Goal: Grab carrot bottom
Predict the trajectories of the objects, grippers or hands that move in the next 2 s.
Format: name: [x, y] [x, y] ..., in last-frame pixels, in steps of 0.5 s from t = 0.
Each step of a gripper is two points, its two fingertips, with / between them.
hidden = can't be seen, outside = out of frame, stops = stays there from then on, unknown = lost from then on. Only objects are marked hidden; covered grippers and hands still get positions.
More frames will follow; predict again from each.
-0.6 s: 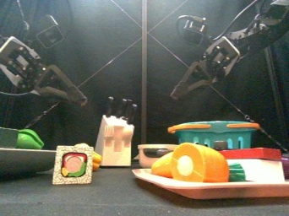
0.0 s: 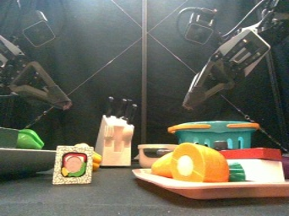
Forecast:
left gripper: [67, 107]/[70, 106] [59, 108]/[63, 106] [56, 110]/[61, 106] stops
right gripper: [184, 106]/[189, 108] [174, 130]/[185, 132] [167, 153]/[183, 156] [164, 161]/[181, 166] [166, 165]/[178, 169]

